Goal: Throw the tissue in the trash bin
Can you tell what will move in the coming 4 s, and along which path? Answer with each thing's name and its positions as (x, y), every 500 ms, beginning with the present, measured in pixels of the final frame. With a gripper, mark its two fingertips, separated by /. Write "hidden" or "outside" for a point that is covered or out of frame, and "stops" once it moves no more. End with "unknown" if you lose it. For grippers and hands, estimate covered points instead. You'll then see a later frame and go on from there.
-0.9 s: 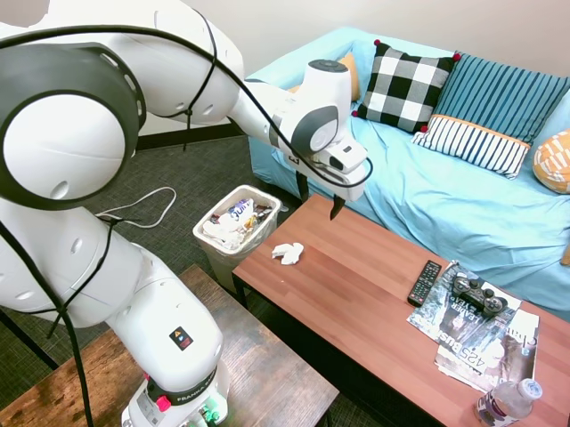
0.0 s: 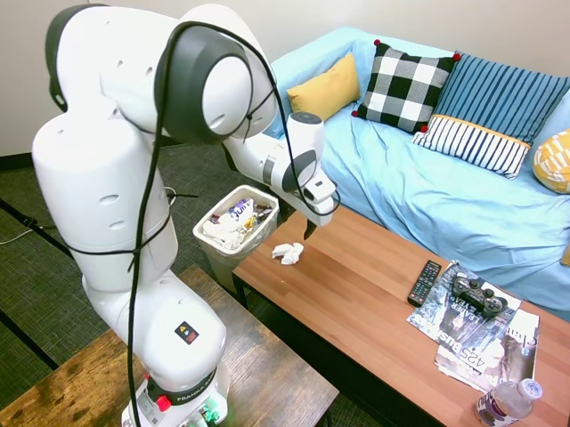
crumpled white tissue: (288, 254) (288, 254) (288, 254) (288, 252) (288, 239) (265, 205) (236, 193) (228, 201) (227, 201)
gripper: (307, 234)/(287, 219) (303, 249)/(285, 235) (301, 257)/(284, 243) (298, 257)/(286, 246) (296, 250)/(290, 245) (271, 203)/(270, 202) (236, 196)/(235, 196) (232, 202)/(230, 202) (235, 203)/(228, 201)

